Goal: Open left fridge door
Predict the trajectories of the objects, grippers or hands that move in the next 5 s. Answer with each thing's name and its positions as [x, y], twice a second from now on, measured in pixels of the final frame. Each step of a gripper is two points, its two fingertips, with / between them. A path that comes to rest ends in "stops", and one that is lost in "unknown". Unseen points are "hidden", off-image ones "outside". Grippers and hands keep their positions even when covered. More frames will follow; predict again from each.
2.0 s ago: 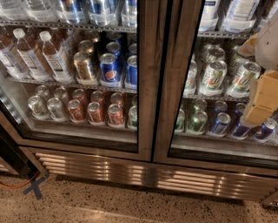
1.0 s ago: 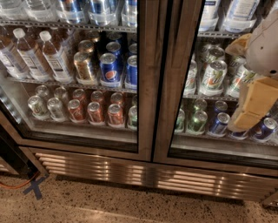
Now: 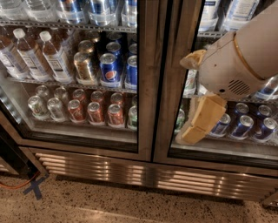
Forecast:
robot gripper with yellow fingers: [181, 62]/[178, 141] [179, 62]/[174, 141] [170, 56]/[159, 138] [168, 45]/[145, 122] [173, 37]/[138, 105] [171, 34]/[137, 95] [169, 32]/[135, 95] [164, 27]/[128, 88] [160, 22]/[120, 81] [157, 18]/[116, 77] [159, 18]/[119, 80]

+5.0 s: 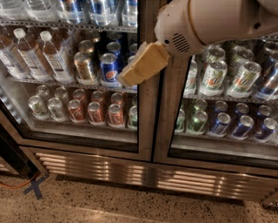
robot gripper with yellow fingers: [159, 18]/[119, 80] [158, 18]/[119, 79] [157, 15]/[119, 75] [158, 14]/[128, 55] [157, 14]/[136, 42] [157, 14]/[140, 36] [157, 14]/[140, 36] [156, 14]/[141, 35] [155, 16]/[142, 34] [152, 21]/[139, 39] [152, 22]/[139, 40]

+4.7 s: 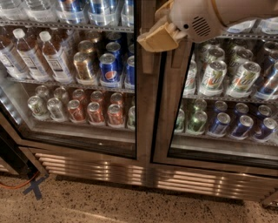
steel-framed glass fridge door: [79, 78] [79, 78] [78, 80] [78, 81] [77, 82] stops
robot gripper with yellow fingers: [152, 21]/[139, 39] [152, 22]/[139, 40] [148, 30]/[135, 54] [146, 31]/[134, 56] [145, 32]/[132, 58] [143, 34]/[130, 60] stops

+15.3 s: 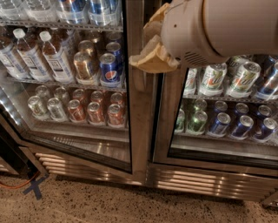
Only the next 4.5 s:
steel-framed glass fridge door: [76, 82] [76, 82] [76, 82] [76, 82] [76, 83] [75, 84] [75, 85] [73, 86] [71, 89] [69, 90]
robot gripper with yellow fingers: [143, 34]/[130, 60] [143, 34]/[130, 60] [143, 34]/[130, 60] [142, 34]/[130, 59] [141, 35]/[129, 57] [164, 46]/[156, 63] [186, 58]/[183, 68] [204, 65]/[202, 70] [206, 63]/[205, 69] [207, 63]/[205, 69]

